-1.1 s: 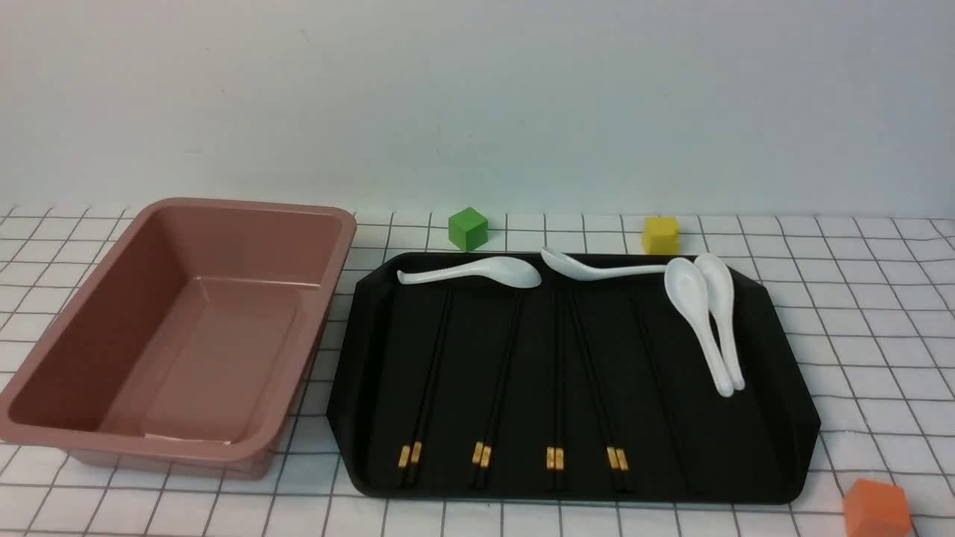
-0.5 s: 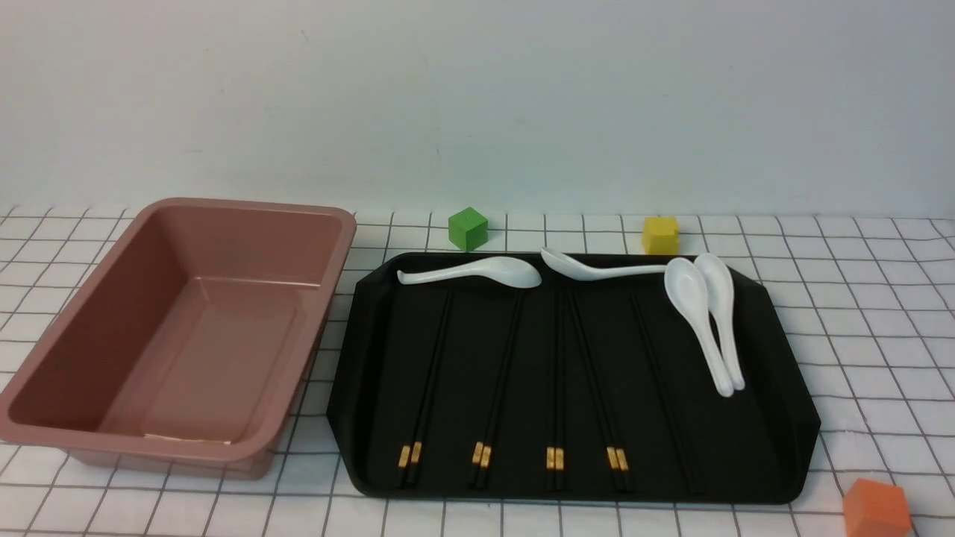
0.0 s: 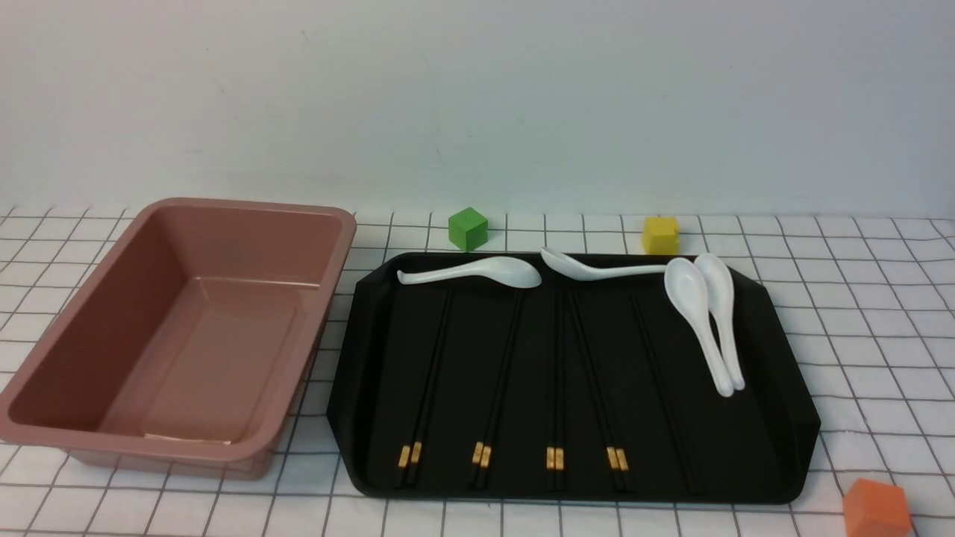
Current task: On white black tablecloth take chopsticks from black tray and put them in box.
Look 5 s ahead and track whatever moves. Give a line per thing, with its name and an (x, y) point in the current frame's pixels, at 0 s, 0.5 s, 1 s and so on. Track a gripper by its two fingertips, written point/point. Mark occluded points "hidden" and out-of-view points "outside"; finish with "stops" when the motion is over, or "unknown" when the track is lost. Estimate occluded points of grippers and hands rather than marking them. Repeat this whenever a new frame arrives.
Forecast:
black chopstick with gold band: (425, 386) (425, 386) (425, 386) (425, 386) (425, 386) (425, 386) (425, 386) (425, 386) (342, 361) (253, 334) (164, 308)
black chopstick with gold band: (433, 386) (433, 386) (433, 386) (433, 386) (433, 386) (433, 386) (433, 386) (433, 386) (350, 360) (261, 332) (171, 305)
robot's left gripper: outside outside outside outside outside (382, 455)/(388, 454) (403, 414)/(439, 417) (408, 433)/(442, 437) (417, 435)/(431, 436) (357, 291)/(374, 292) (151, 326)/(169, 325)

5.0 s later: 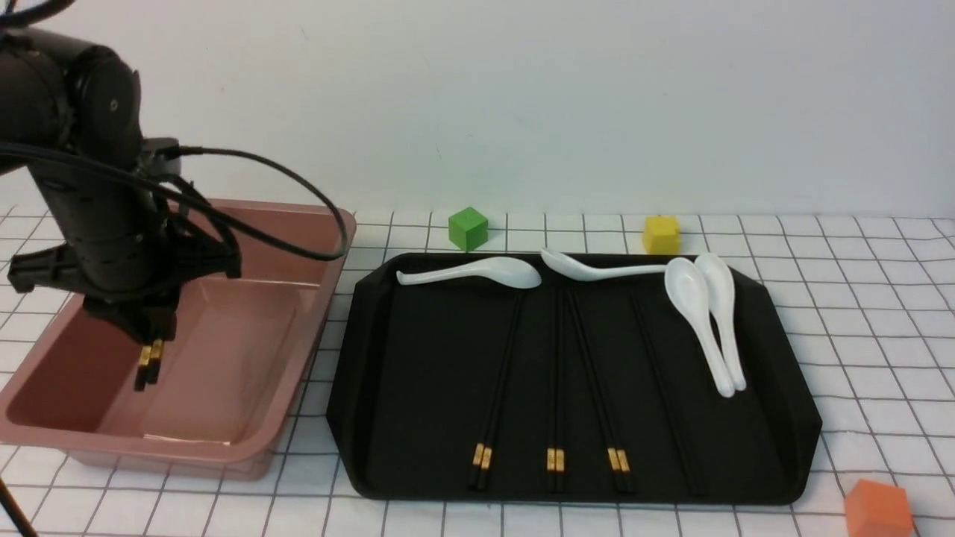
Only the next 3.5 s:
black chopstick with gold band: (158, 306) (167, 365) stops
black chopstick with gold band: (166, 303) (213, 364) (224, 359) stops
robot's left gripper: (150, 331)/(168, 329) (130, 381)/(173, 377) (63, 321)/(63, 321) (15, 495)/(15, 495) outside outside outside outside

